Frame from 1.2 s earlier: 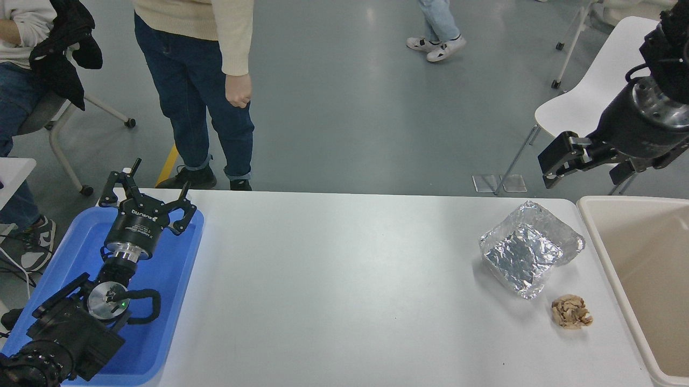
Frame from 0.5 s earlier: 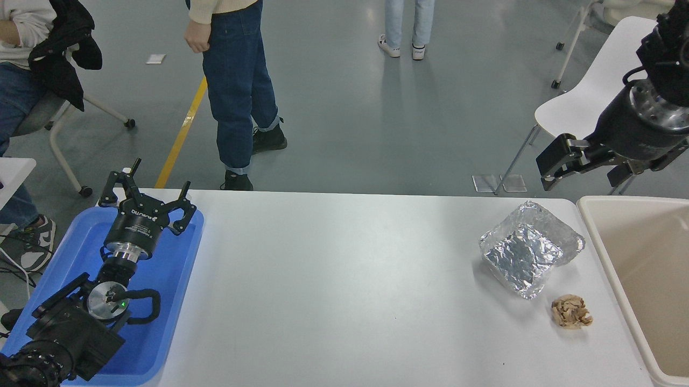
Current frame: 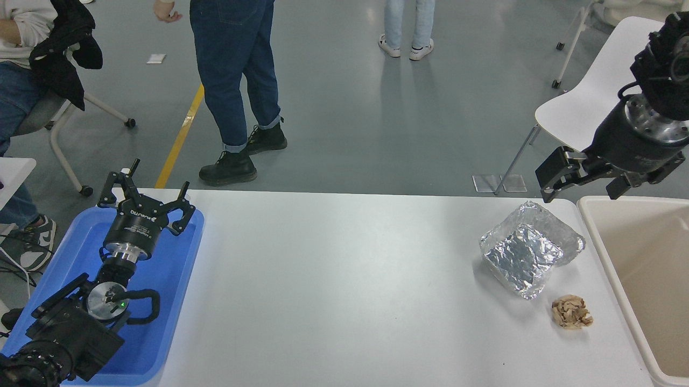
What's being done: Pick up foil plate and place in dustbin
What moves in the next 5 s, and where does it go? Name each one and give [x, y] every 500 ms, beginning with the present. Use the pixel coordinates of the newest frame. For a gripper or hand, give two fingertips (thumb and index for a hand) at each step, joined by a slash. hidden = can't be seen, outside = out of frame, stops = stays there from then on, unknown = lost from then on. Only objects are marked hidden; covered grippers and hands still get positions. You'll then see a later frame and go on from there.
aluminium foil plate: [530, 248] [530, 248] [530, 248] [530, 248] [530, 248] [530, 248] [530, 248] [530, 248] [532, 243] [533, 233] [535, 205]
human hand on the left: outside outside outside outside [303, 19]/[299, 27] [282, 11]/[276, 19] [218, 28]/[215, 40] [227, 28]/[224, 38] [244, 31]/[242, 40] [253, 31]/[251, 41] [264, 33]/[262, 42]
human hand on the right: [157, 15]/[167, 22] outside [192, 14]/[199, 19] outside outside outside outside [311, 15]/[316, 22] [328, 17]/[331, 23] [340, 16]/[342, 23] [344, 7]/[346, 13]
robot's right gripper: [552, 198]/[614, 195] [559, 194]/[622, 192] [568, 203]/[630, 207] [562, 214]/[614, 230] [562, 226]/[609, 245] [554, 237]/[597, 256] [539, 249]/[578, 270] [552, 272]/[555, 274] [545, 283]/[545, 283] [552, 259]/[552, 259] [562, 239]/[562, 239]

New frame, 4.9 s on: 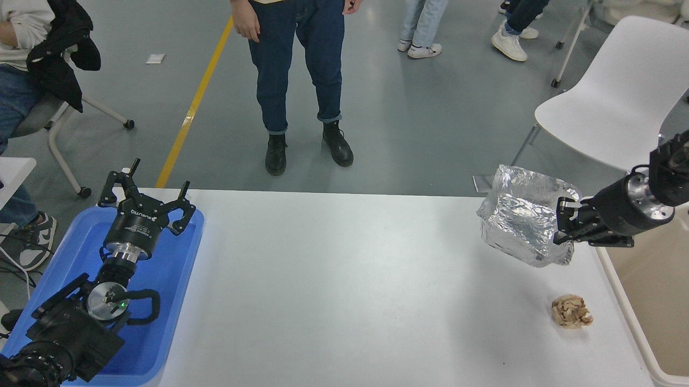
aluminium foil plate: [529, 215] [561, 164] [602, 132] [625, 131] hidden hidden [688, 256] [684, 272] [678, 286] hidden hidden
human hand on the left: [259, 32]/[257, 42] [284, 34]/[283, 44] [282, 35]/[281, 44] [280, 36]/[279, 45] [279, 38]/[278, 47] [276, 38]/[274, 47] [276, 38]/[274, 47] [276, 36]/[274, 45] [284, 33]/[281, 43] [303, 30]/[300, 40] [327, 35]/[325, 44]
human hand on the right: [344, 9]/[347, 15] [342, 0]/[346, 3] [346, 2]/[351, 6] [350, 2]/[356, 6] [350, 5]/[355, 10] [348, 8]/[353, 14] [348, 5]/[351, 12] [350, 3]/[355, 8] [355, 1]/[360, 6] [366, 2]/[370, 6] [386, 9]/[392, 15]
robot's right gripper: [559, 241]/[559, 241] [598, 192]/[598, 192] [632, 154]/[632, 154] outside outside outside outside outside outside outside outside

